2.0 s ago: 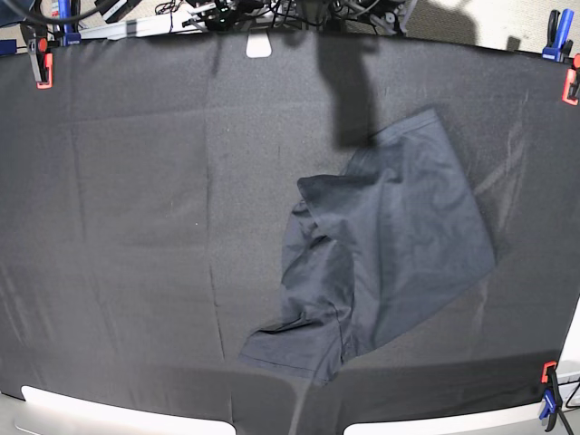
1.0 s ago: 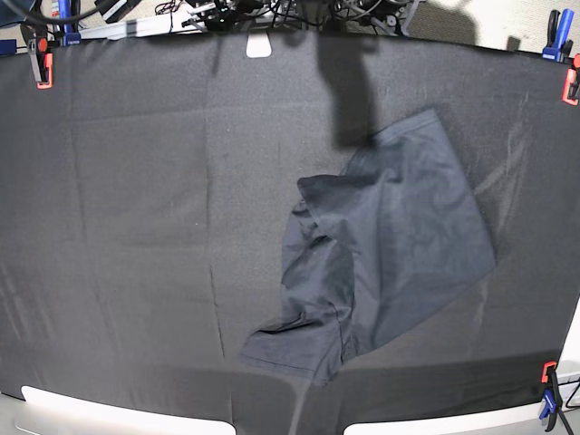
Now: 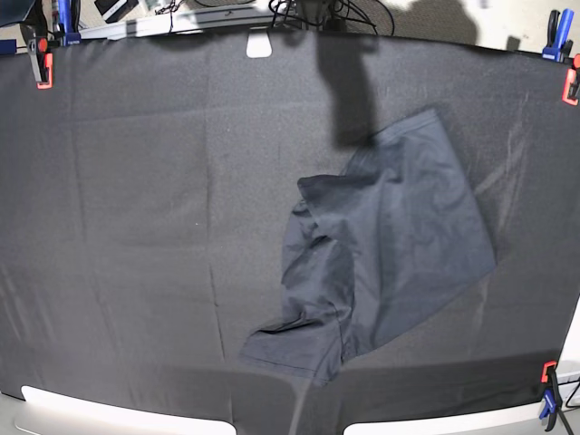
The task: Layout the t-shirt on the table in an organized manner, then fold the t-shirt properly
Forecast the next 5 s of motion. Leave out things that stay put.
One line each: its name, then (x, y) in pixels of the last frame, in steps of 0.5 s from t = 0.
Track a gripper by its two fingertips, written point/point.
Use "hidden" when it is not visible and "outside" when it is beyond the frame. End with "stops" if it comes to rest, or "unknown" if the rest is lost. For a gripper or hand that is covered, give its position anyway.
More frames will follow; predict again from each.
robot's left gripper: outside (504, 68)/(492, 64) (509, 115)/(496, 110) (509, 116)/(497, 111) (510, 121)/(497, 117) stops
robot's right gripper: outside (242, 56)/(227, 67) (298, 157)/(270, 179) (330, 227)/(306, 241) (355, 240)/(355, 240) (465, 267)/(465, 268) (369, 271)/(345, 288) (371, 230)/(350, 244) (370, 226)/(366, 230) (467, 242)/(466, 244) (513, 244)/(513, 247)

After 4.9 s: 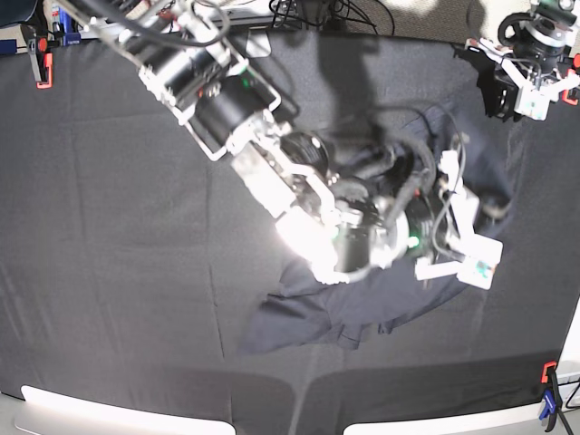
dark grey t-shirt: (389, 238) (380, 271) (376, 253) (382, 248) stops
robot's left gripper: (510, 121)/(497, 116) (509, 123)/(497, 118) (504, 121)/(492, 117) (502, 125)/(490, 121) (502, 125)/(490, 121) (502, 125)/(490, 121) (504, 139)/(491, 135) (500, 135)/(487, 132) stops
robot's right gripper: (516, 219)/(516, 221) (467, 384)/(466, 385) (480, 319)/(478, 320) (514, 234)/(505, 257) (484, 185)/(480, 208) (375, 237)/(365, 256) (327, 183)/(323, 203) (372, 157)/(369, 178) (379, 181)/(376, 193) (366, 186)/(357, 208) (397, 171)/(391, 187)

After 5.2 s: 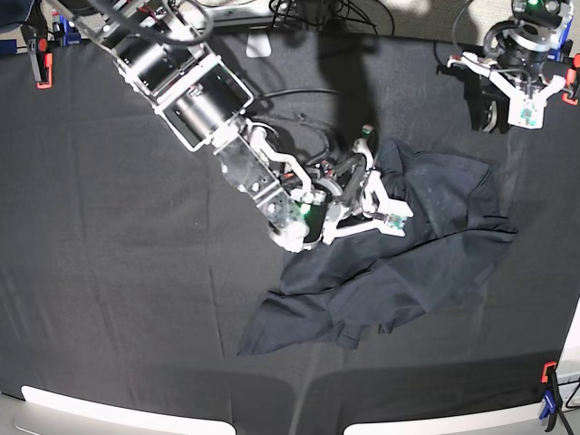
dark grey t-shirt: (385, 247) (385, 247) (385, 247) (385, 247) (385, 247) (385, 247) (385, 246) (383, 247) (311, 204) (266, 191) (266, 191)
robot's left gripper: (496, 134)/(484, 131) (497, 134)/(484, 130) (496, 133)/(484, 130) (497, 133)/(484, 131) (497, 133)/(484, 130) (497, 133)/(484, 130) (497, 133)/(484, 130) (497, 133)/(484, 130) (497, 134)/(484, 131) (458, 169)/(445, 163) (357, 140)/(343, 123)
robot's right gripper: (390, 183)/(390, 184) (403, 219)/(403, 220) (348, 285)/(348, 286) (378, 182)/(366, 213) (380, 191)/(368, 216) (369, 177)/(355, 199) (369, 190)/(367, 193) (373, 234)/(372, 235) (198, 212)/(197, 213) (133, 186)/(132, 186) (136, 182)/(135, 183)

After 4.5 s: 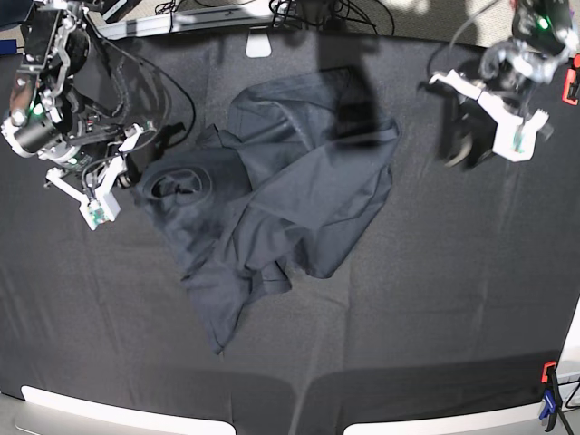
dark grey t-shirt: (266, 191) (266, 191) (266, 191) (266, 191) (267, 191) (270, 191) (302, 216) (327, 215) (352, 215) (357, 215) (357, 215)
robot's left gripper: (458, 169)/(445, 163) (357, 140)/(343, 123) (282, 165)/(270, 147) (311, 182)/(300, 168) (320, 184)/(308, 171) (367, 228)/(367, 227) (550, 287)/(550, 287) (576, 285)/(576, 285) outside/(567, 289) (572, 277)/(557, 277) (572, 276)/(557, 276)
robot's right gripper: (133, 186)/(132, 186) (136, 182)/(135, 183) (137, 182)/(136, 182) (137, 182)/(136, 182) (137, 181)/(136, 182) (137, 182)/(136, 182) (138, 182)/(137, 182) (136, 181)/(136, 181) (165, 203)/(140, 214) (273, 232)/(248, 251) (307, 254)/(282, 265)

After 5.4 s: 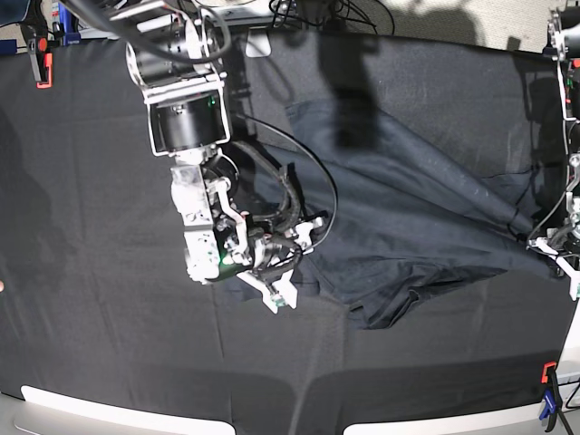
dark grey t-shirt: (357, 215) (357, 215) (354, 232) (342, 255) (341, 253) (347, 250) (349, 248) (349, 248) (349, 248) (350, 249) (349, 277)
robot's left gripper: (572, 276)/(557, 276) (572, 276)/(557, 276) (571, 273)/(556, 273) (562, 274)/(547, 274) (551, 277)/(536, 276) (507, 313)/(492, 310) (506, 302)/(492, 297) (491, 295)/(478, 291) (482, 270)/(469, 263) (498, 272)/(494, 270) (537, 335)/(536, 334)
robot's right gripper: (301, 239)/(277, 248) (305, 244)/(304, 245) (272, 392)/(271, 392) (207, 419)/(206, 420) (204, 421)/(203, 421) (188, 311)/(188, 311) (181, 292)/(181, 292) (182, 293)/(181, 294) (182, 295)/(181, 295) (182, 305)/(181, 305) (184, 387)/(183, 387)

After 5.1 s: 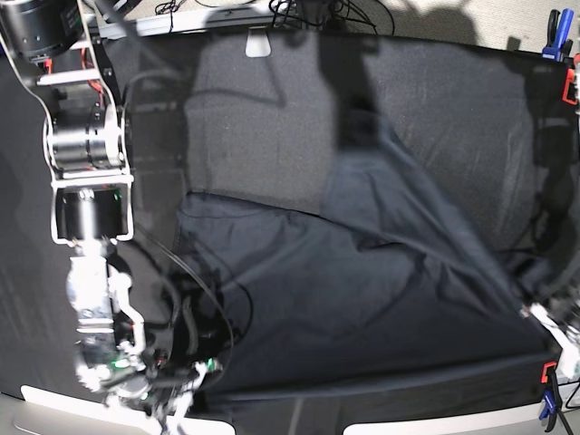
dark grey t-shirt: (349, 284) (353, 276) (337, 231) (313, 206) (313, 205) (313, 189) (313, 173) (314, 165) stops
robot's left gripper: (550, 350)/(549, 350) (566, 354)/(565, 354) (561, 252)/(560, 252) (527, 147)/(526, 147) (555, 251)/(554, 251) (530, 167)/(529, 167) (533, 117)/(515, 109) (577, 181)/(554, 169) (512, 211)/(492, 195) (483, 185)/(477, 178) (535, 284)/(534, 283)
robot's right gripper: (183, 404)/(182, 404) (163, 371)/(162, 372) (98, 258)/(97, 259) (68, 158)/(67, 159) (104, 227)/(104, 227) (84, 192)/(83, 192) (83, 137)/(62, 148) (79, 181)/(57, 193) (124, 181)/(102, 196) (120, 184)/(98, 199) (133, 218)/(111, 226)

